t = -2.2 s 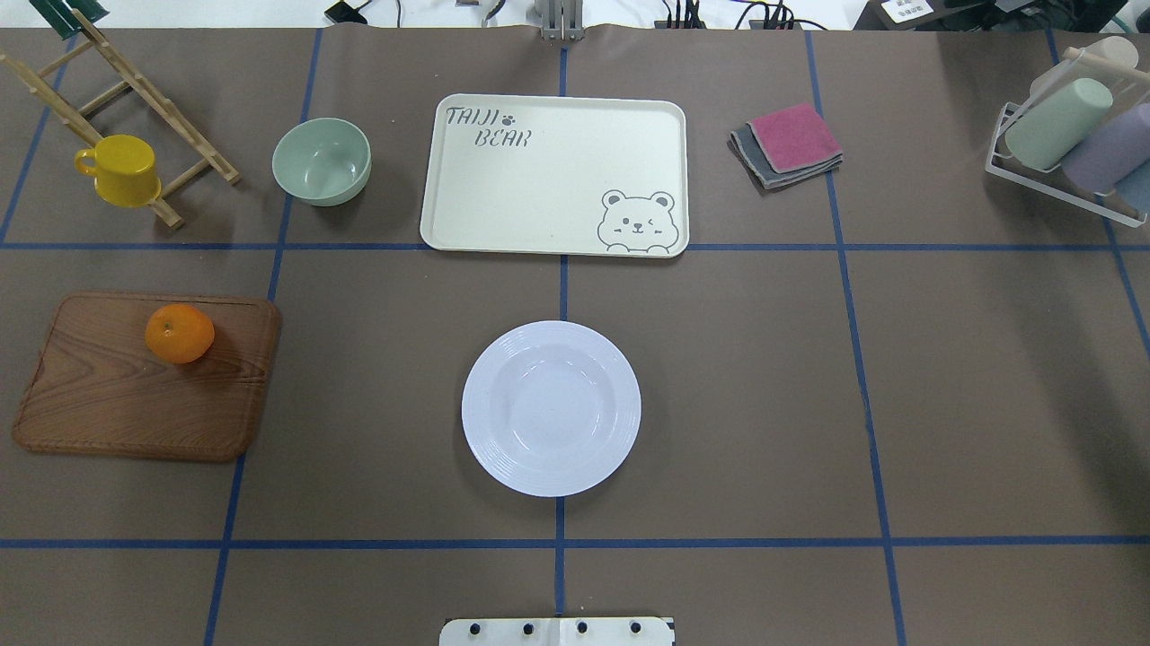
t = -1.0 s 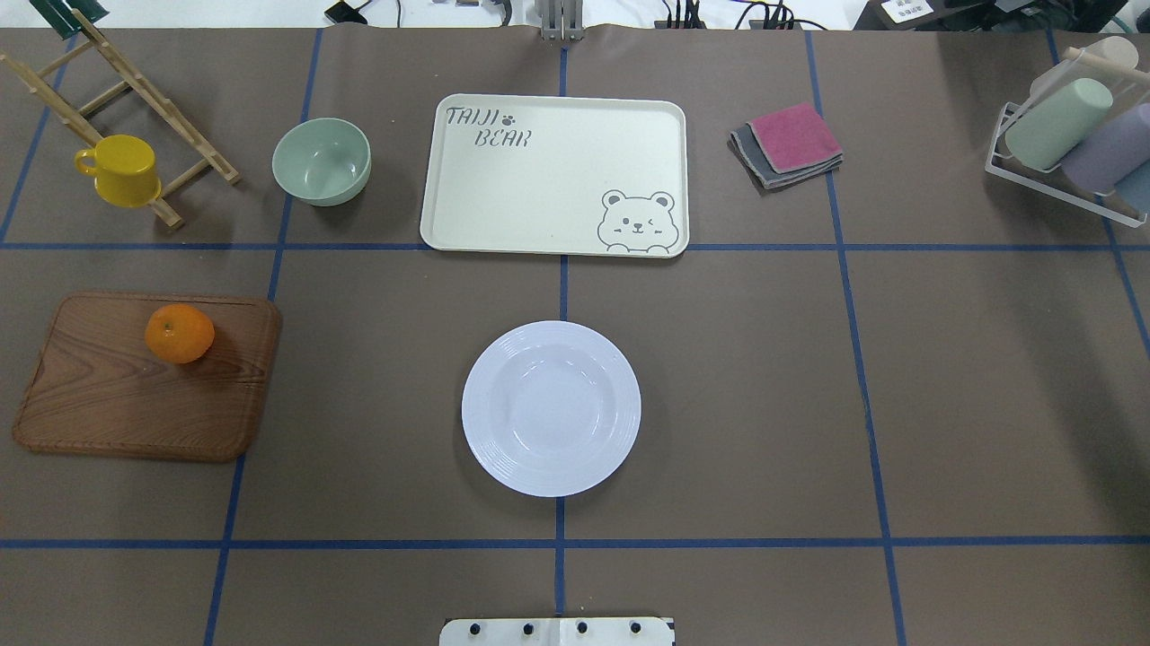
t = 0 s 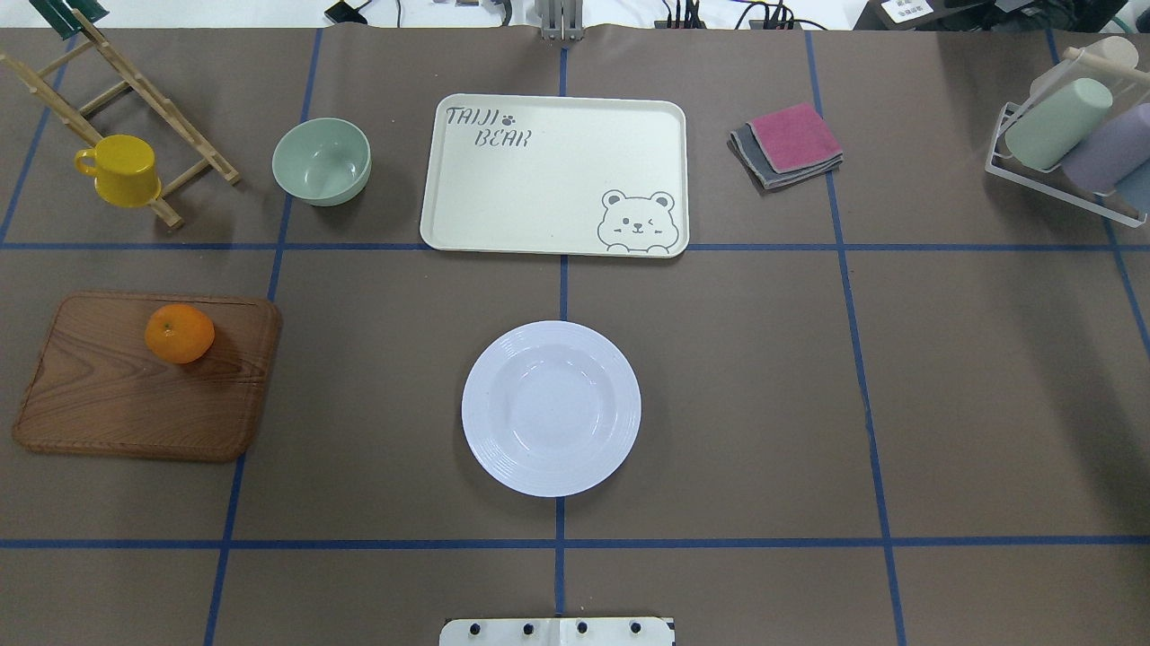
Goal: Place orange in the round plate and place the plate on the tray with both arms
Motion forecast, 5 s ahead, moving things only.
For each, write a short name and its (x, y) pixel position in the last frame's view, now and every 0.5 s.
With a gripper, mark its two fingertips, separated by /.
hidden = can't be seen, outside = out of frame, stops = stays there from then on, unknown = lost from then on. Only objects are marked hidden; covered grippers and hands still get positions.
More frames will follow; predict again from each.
robot's left gripper: outside outside outside/(42, 235) (127, 263)/(180, 298) (149, 303)/(201, 340) (146, 316)/(196, 353) (149, 318)/(198, 355) (146, 318)/(196, 354) (142, 311)/(193, 347) (145, 310)/(197, 346) (156, 309)/(206, 344)

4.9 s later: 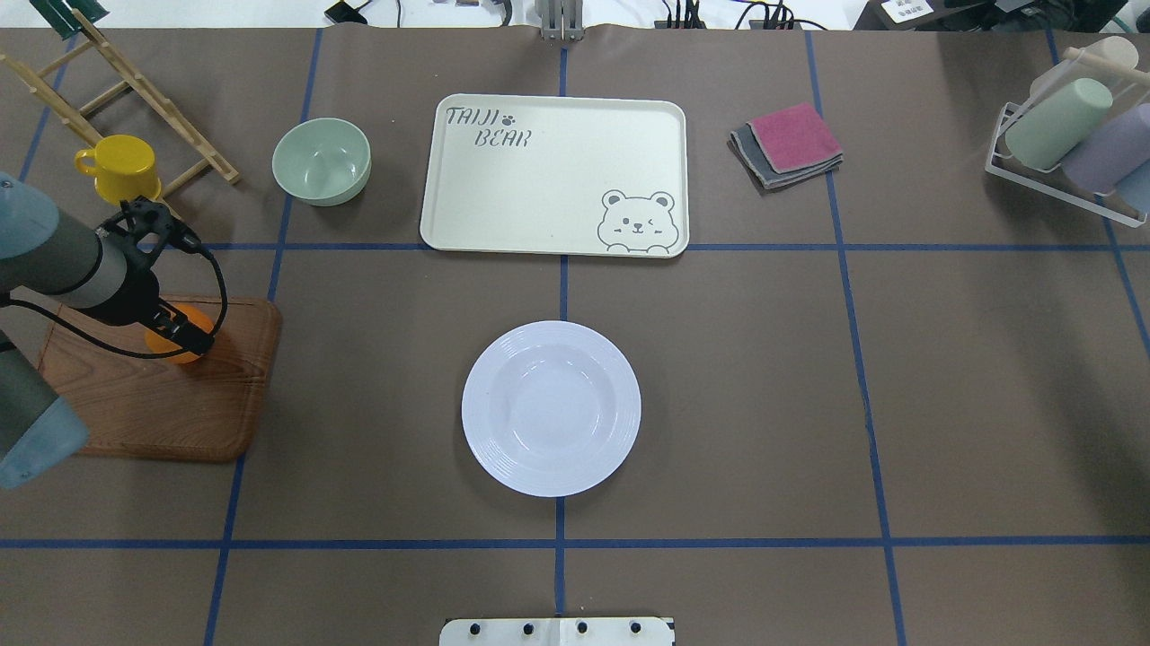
orange: (180, 334) (197, 328) (286, 300) (392, 314) (505, 350) (536, 396) (543, 406) (550, 405) stops
robot's left gripper: (155, 309)/(205, 344) (170, 312)/(210, 340) (278, 284)/(322, 303) (430, 313)/(480, 327) (496, 337)/(548, 355) (515, 376)/(565, 395) (524, 387)/(573, 407) (528, 387)/(577, 407) (528, 380)/(585, 403) (516, 366)/(580, 393) (448, 335)/(511, 362)
robot's right gripper: outside outside outside (1124, 272)/outside (1103, 272)/(1142, 233) (1095, 276)/(1134, 238) (1091, 278)/(1130, 241) (1090, 280)/(1128, 243) (1089, 281)/(1128, 243) (1065, 269)/(1106, 233) (909, 272)/(956, 246)

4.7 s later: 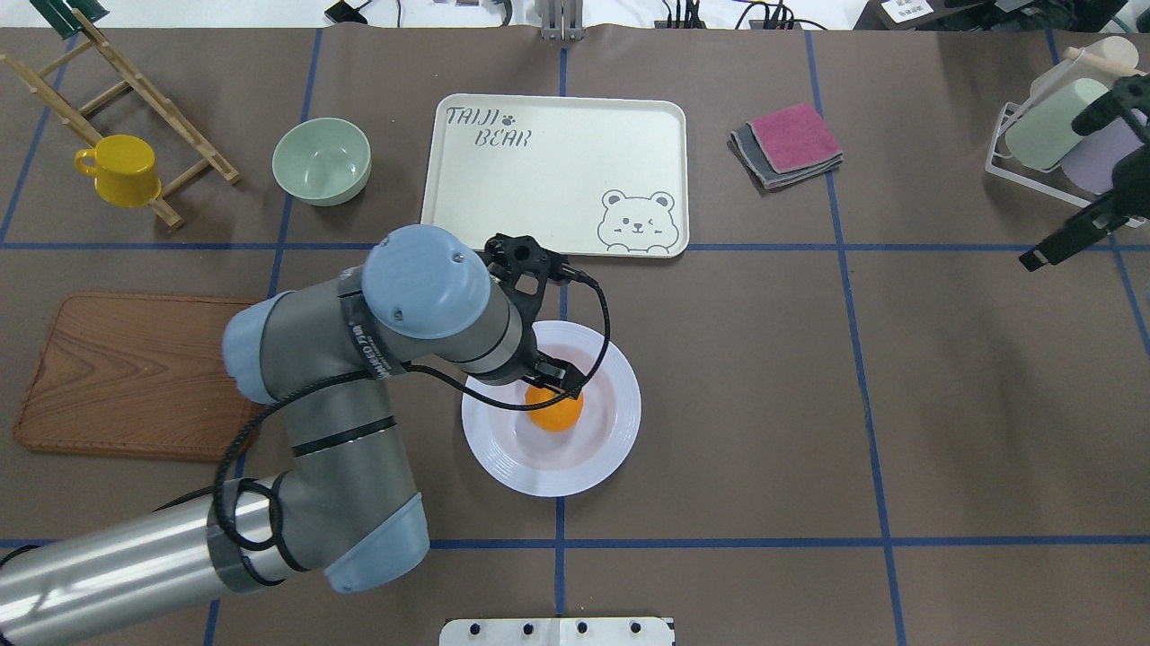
orange: (553, 402) (553, 402) (553, 402) (553, 402) (553, 402) (553, 402) (553, 402) (553, 402) (549, 400) (519, 383) (530, 312)
round white plate: (552, 407) (552, 407) (552, 407) (552, 407) (552, 407) (552, 407) (552, 407) (552, 407) (548, 405) (543, 395) (548, 327)
robot's left gripper: (495, 358)/(560, 385) (424, 325)/(483, 354) (387, 301)/(443, 332) (356, 299)/(413, 327) (309, 267)/(370, 290) (176, 219)/(235, 243) (151, 214)/(209, 238) (150, 214)/(208, 237) (137, 213)/(195, 236) (131, 210)/(189, 233) (122, 204)/(181, 226)
robot's right gripper: (1024, 264)/(1067, 231) (844, 287)/(894, 265) (671, 322)/(728, 319) (616, 318)/(662, 337) (633, 340)/(666, 363) (624, 389)/(654, 409) (618, 399)/(645, 419) (603, 399)/(628, 418) (598, 401)/(610, 409) (601, 397)/(604, 399) (606, 362)/(608, 364)

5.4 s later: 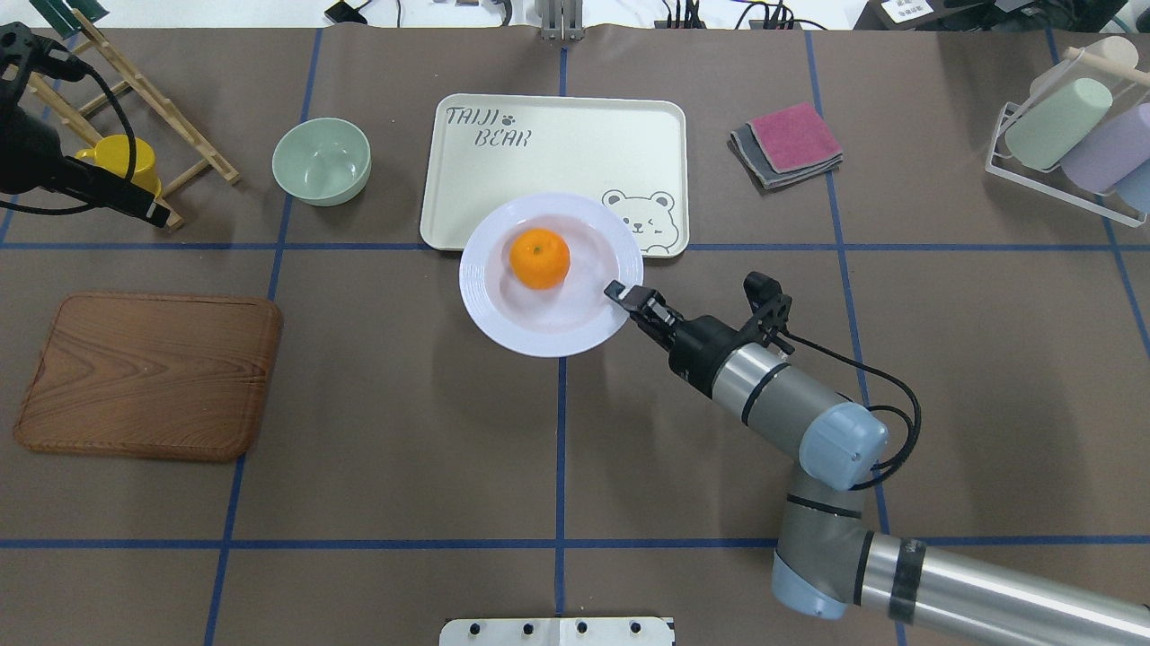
orange: (539, 258) (540, 211) (541, 163) (542, 141) stops
round white plate: (552, 275) (552, 225) (552, 176) (552, 154) stops
robot's left gripper: (98, 198)/(159, 218) (63, 189)/(127, 209) (59, 183)/(123, 203) (61, 180)/(125, 200) (49, 172)/(113, 195) outside/(55, 194) outside/(41, 208) outside/(28, 221) outside outside outside
robot's right gripper: (609, 276)/(611, 279) (594, 175)/(597, 179) (591, 168)/(596, 176) (620, 173)/(644, 212) (721, 173)/(755, 212) (930, 208)/(975, 205) (1121, 255)/outside outside outside outside outside

